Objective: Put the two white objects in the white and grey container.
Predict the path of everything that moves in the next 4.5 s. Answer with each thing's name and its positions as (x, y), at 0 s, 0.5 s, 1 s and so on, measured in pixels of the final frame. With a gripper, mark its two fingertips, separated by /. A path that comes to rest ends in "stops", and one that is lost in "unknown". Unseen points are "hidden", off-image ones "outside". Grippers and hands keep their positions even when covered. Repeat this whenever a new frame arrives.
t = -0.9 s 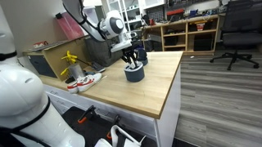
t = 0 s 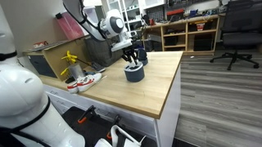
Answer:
gripper: (137, 64)/(133, 65) (138, 62)/(130, 64) (136, 55)/(126, 56) (132, 50)/(123, 51) (128, 47)/(119, 49) (124, 39)/(115, 41) (121, 34)/(112, 36) (120, 32)/(111, 34) stops

